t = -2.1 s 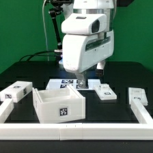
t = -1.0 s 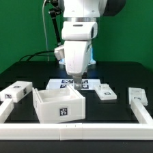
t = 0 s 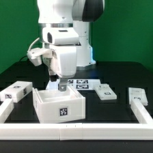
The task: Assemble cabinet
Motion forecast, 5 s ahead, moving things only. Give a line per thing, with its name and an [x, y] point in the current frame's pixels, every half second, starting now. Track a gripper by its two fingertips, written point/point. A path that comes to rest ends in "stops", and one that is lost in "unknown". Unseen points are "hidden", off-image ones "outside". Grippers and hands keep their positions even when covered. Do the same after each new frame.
white cabinet body: [59, 105] [59, 105] [59, 105] [59, 105] [59, 105] [60, 106] [67, 107] [91, 109] [106, 112] [110, 113] [111, 113]
gripper: [61, 90]/[53, 82] [60, 89]/[53, 81] [64, 93]/[57, 84] [65, 100]/[58, 90] [62, 97]/[59, 92] [60, 95]/[60, 94] [69, 95]/[69, 95] [92, 98]/[92, 97] [110, 101]/[109, 100] [114, 100]/[114, 100] [115, 104]/[113, 97]

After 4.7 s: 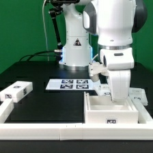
white cabinet door: [138, 96] [138, 96] [138, 96] [138, 96] [138, 96] [138, 96] [138, 96] [136, 94] [134, 91] [127, 90] [120, 88]
gripper: [114, 100]/[114, 100] [116, 103]/[113, 94] [117, 86]/[115, 76] [132, 88]/[132, 79] [135, 89]/[134, 80] [136, 95]/[135, 87] [135, 96]/[135, 90] [135, 93]/[135, 93] [133, 91]/[133, 90] [118, 83]/[118, 83] [114, 84]/[114, 83]

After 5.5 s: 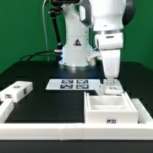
white cabinet body: [111, 113] [111, 113] [111, 113] [111, 113] [111, 113] [113, 113] [114, 113] stops
white cabinet door: [113, 87] [114, 87] [115, 88] [115, 89] [116, 90] [119, 94] [122, 100] [124, 102] stops
gripper: [110, 84]/[110, 84] [111, 84]/[111, 84] [111, 85]/[111, 84] [113, 85]/[113, 85] [113, 87]/[112, 87] [115, 91]/[115, 90] [119, 97]/[118, 96] [121, 101]/[120, 100] [121, 102]/[120, 98] [115, 95]/[114, 88] [112, 82]/[111, 77]

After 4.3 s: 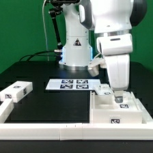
white cabinet door: [105, 92] [105, 92] [105, 92] [105, 92] [105, 92] [105, 92] [105, 92] [106, 93] [105, 92] [100, 87] [97, 83]
gripper: [119, 102]/[117, 95] [112, 83]/[112, 79] [111, 82]/[111, 78] [118, 83]/[108, 79] [117, 84]/[107, 80] [112, 88]/[104, 83] [111, 93]/[104, 87] [108, 91]/[106, 90] [107, 91]/[106, 90] [100, 82]/[100, 81] [98, 81]/[98, 80]

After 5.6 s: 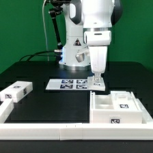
white cabinet door: [96, 84] [97, 85] [97, 85] [98, 85] [99, 85] [100, 86] [100, 87] [101, 88] [100, 89] stops
gripper: [97, 81]/[97, 80] [99, 82]/[99, 82] [98, 82]/[98, 82] [103, 83]/[103, 82] [104, 82]/[104, 82] [101, 83]/[101, 82] [102, 84]/[102, 83] [103, 85]/[103, 85] [102, 86]/[102, 85] [101, 86]/[101, 85] [101, 87]/[100, 86]

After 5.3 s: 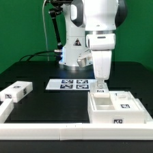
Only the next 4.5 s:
white cabinet door: [100, 90] [101, 94] [103, 99] [104, 103] stops
gripper: [101, 87]/[100, 86] [102, 90]/[101, 90] [104, 96]/[103, 95] [105, 100]/[105, 99] [105, 100]/[104, 99] [108, 96]/[104, 91] [101, 84]/[101, 81] [99, 82]/[101, 78] [97, 82]/[111, 79] [92, 85]/[113, 82]

